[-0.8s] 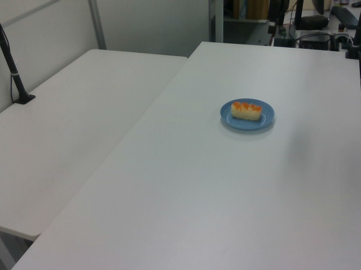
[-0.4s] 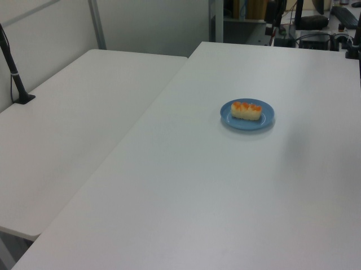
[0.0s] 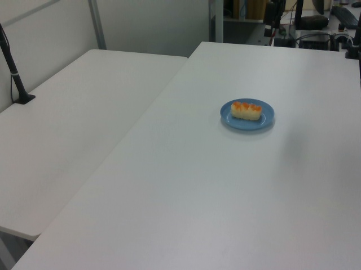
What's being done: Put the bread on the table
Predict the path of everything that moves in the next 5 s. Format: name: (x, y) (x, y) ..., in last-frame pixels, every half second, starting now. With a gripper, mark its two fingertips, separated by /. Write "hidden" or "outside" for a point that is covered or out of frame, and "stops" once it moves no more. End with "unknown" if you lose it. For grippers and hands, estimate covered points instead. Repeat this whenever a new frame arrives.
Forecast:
toy bread loaf: (246, 111) (246, 111) (246, 111) (246, 111) (246, 111) (246, 111) (246, 111) (246, 112) (246, 108) (246, 122) (238, 158)
gripper: (276, 29)/(268, 37) (276, 28)/(268, 37) (276, 28)/(268, 37) (276, 30)/(268, 38) (264, 42)/(260, 53) (256, 67)/(250, 78) (248, 91)/(241, 103) (244, 102)/(238, 114) (241, 107)/(238, 112) (241, 115)/(239, 121) (234, 154)/(230, 161)

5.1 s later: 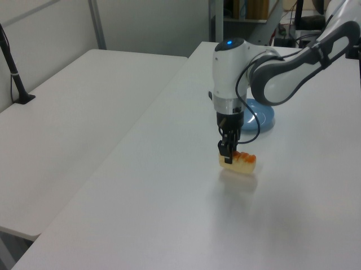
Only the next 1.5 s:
gripper: (233, 156)/(229, 163) (230, 153)/(222, 167) (234, 120)/(222, 136) (269, 54)/(257, 65)

